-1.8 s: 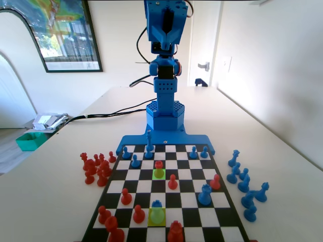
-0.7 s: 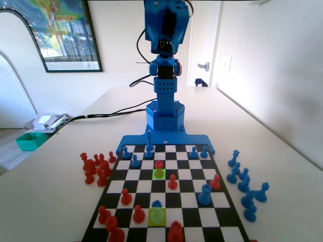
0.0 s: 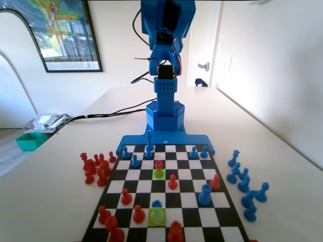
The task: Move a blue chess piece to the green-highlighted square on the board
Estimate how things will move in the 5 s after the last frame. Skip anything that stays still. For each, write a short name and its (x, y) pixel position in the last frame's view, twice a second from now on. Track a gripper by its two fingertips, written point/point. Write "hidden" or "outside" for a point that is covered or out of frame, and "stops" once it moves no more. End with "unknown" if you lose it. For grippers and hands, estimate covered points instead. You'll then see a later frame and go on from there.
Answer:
red rook: (159, 169) (159, 169) (159, 169) (159, 169) (159, 169) (159, 169) (159, 169) (159, 169) (155, 169) (151, 169) (130, 162)
gripper: (161, 68)/(176, 68) (147, 104)/(159, 104) (142, 144)/(155, 143) (149, 168)/(161, 168) (154, 173)/(165, 173) (153, 178)/(163, 178) (156, 182)/(165, 181) (154, 182)/(161, 181) (155, 182)/(159, 181) (152, 183)/(156, 183) (128, 178)/(132, 178)

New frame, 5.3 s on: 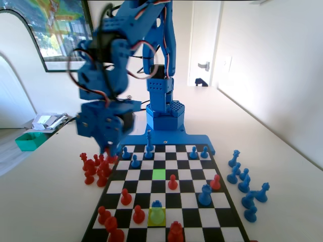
red rook: (111, 155) (95, 135) (100, 138) (101, 145) (104, 151) (106, 153) stops
gripper: (106, 167)/(109, 168) (93, 146)/(95, 147) (99, 145)/(101, 146) (98, 156)/(100, 157) (100, 160)/(102, 161) (102, 162)/(105, 163) (106, 161)/(110, 162) (99, 154)/(103, 156) (102, 151)/(107, 152) (132, 179)/(139, 179) (156, 188)/(164, 188)

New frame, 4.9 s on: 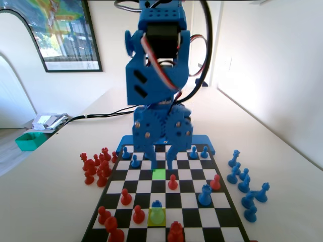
blue rook: (157, 212) (157, 212) (157, 212) (157, 212) (157, 212) (157, 212) (157, 212) (157, 212) (157, 212) (157, 212) (157, 202)
gripper: (157, 187)/(165, 187) (153, 202)/(161, 202) (147, 217)/(155, 216) (152, 226)/(161, 225) (152, 222)/(162, 221) (151, 225)/(161, 224) (152, 223)/(162, 222) (151, 231)/(161, 231) (151, 231)/(158, 230) (152, 230)/(157, 229) (153, 218)/(158, 218)

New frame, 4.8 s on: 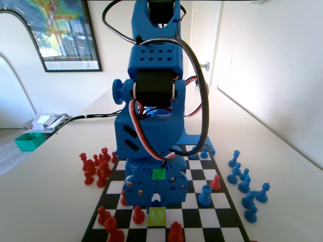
blue rook: (156, 212) (158, 190) (159, 169) stops
gripper: (152, 225)/(157, 224) (154, 202)/(159, 201) (155, 179)/(159, 179) (153, 178)/(156, 177) (154, 181)/(157, 180) (156, 180)/(159, 179) (154, 182)/(157, 182) (154, 180)/(158, 180) (154, 183)/(161, 182) (153, 180)/(161, 180) (145, 171)/(154, 171)

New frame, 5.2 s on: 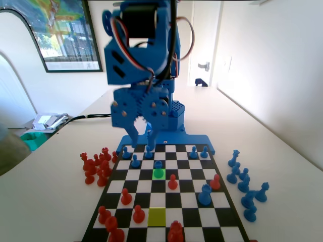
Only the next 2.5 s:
gripper: (140, 162)/(149, 162) (132, 149)/(140, 149) (130, 117)/(134, 117) (143, 78)/(143, 78) (158, 72)/(159, 72) (160, 66)/(161, 66)

